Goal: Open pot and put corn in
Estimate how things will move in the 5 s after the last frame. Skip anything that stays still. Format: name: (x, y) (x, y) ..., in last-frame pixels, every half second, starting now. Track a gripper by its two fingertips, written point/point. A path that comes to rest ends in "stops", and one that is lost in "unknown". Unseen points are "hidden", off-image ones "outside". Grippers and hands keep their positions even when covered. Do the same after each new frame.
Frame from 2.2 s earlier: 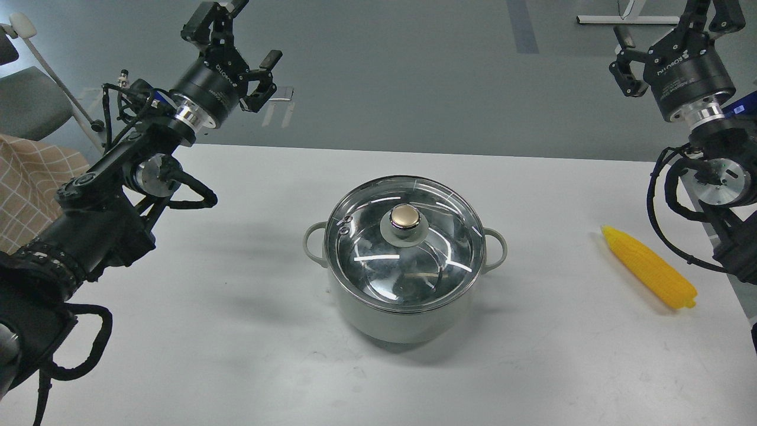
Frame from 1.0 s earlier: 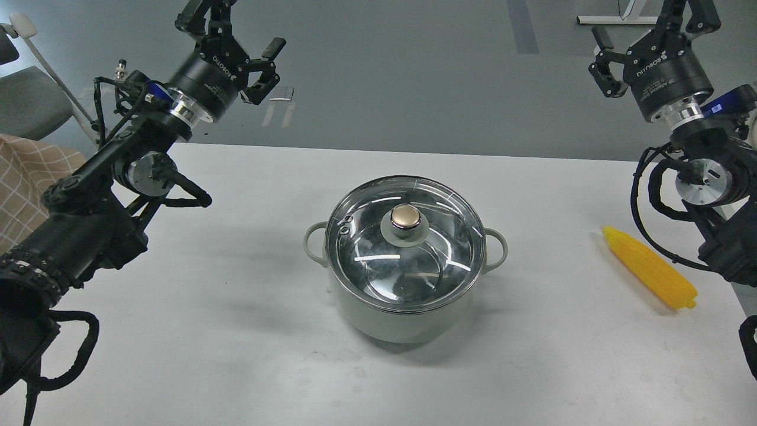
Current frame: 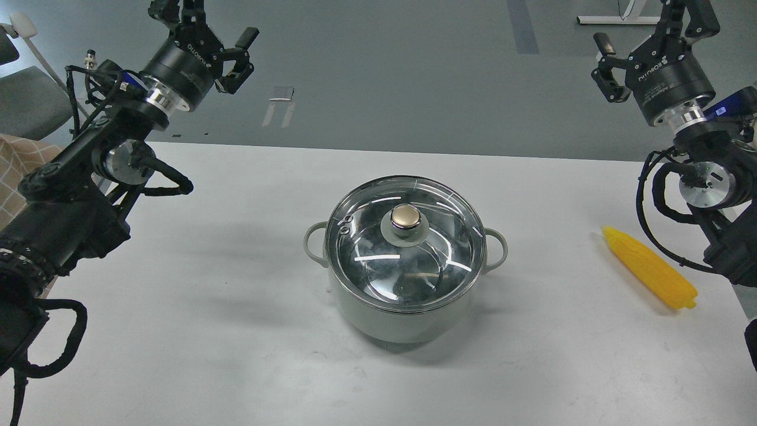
glass pot lid with gold knob: (405, 241) (405, 241) (405, 241) (405, 241) (405, 241) (405, 241) (404, 226) (342, 179) (230, 165) (211, 202) (193, 238)
robot's left gripper: outside/(251, 26) outside (423, 93)/(392, 64) (450, 223)/(430, 171) (433, 237)/(413, 191) (428, 234)/(416, 209) (430, 212)/(430, 211) (366, 154)/(365, 152) (227, 136)/(226, 134) (162, 182)/(158, 180) (190, 213)/(185, 210)
robot's right gripper: outside/(603, 31) outside/(614, 39) (697, 9)/(645, 59) (713, 21)/(661, 71) (709, 27)/(658, 76) (705, 31)/(655, 80) (705, 32)/(655, 81) (707, 30)/(656, 79) (705, 32)/(655, 81) (703, 34)/(653, 82) (701, 40)/(653, 88)

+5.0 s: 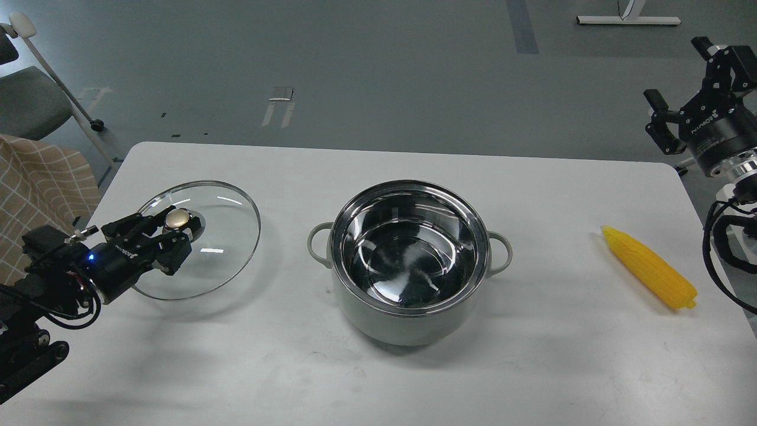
glass pot lid with gold knob: (193, 239) (186, 253) stops
yellow corn cob: (651, 269) (651, 269) (651, 269) (651, 269) (651, 269) (650, 269) (650, 269) (648, 263) (633, 212) (566, 105) (454, 187)
robot's left gripper: (191, 213)/(185, 210) (186, 228)/(178, 225) (193, 236)/(170, 229) (197, 241)/(162, 231) (149, 140)/(115, 147) (149, 15)/(164, 61) outside/(190, 26) outside/(195, 29) outside/(196, 29) outside/(197, 28) outside/(202, 27)
robot's right gripper: (701, 40)/(653, 88) (701, 43)/(653, 91) (700, 44)/(653, 91) (701, 44)/(653, 91) (669, 61)/(645, 107) (635, 177)/(671, 184) (653, 258)/(697, 249) (640, 271)/(653, 267) (637, 229)/(637, 229) (561, 84)/(561, 84) (458, 190)/(458, 190)

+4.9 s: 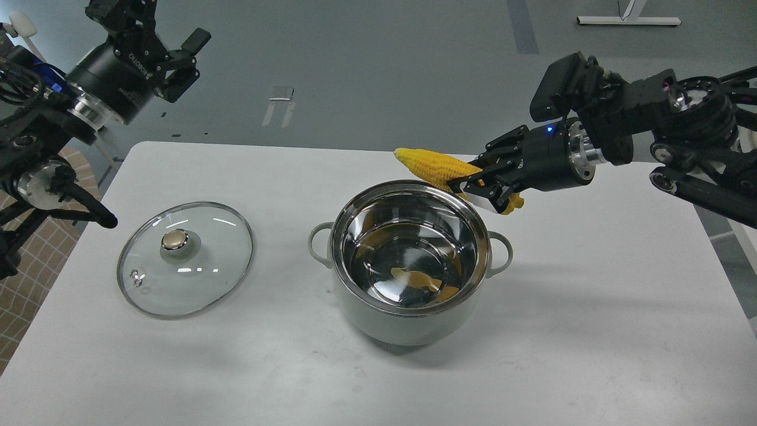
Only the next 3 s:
yellow corn cob: (459, 179) (431, 223) (416, 237) (409, 250) (404, 270) stops
robot's left gripper: outside/(200, 27) outside/(205, 28) outside/(204, 28) outside/(203, 27) outside/(202, 28) outside/(209, 33) (220, 6)/(252, 57)
robot's right gripper: (460, 172)/(460, 172) (431, 228)/(431, 228) (413, 244)/(417, 237) (404, 259)/(415, 239) (401, 265)/(418, 232) (386, 84)/(422, 68) outside

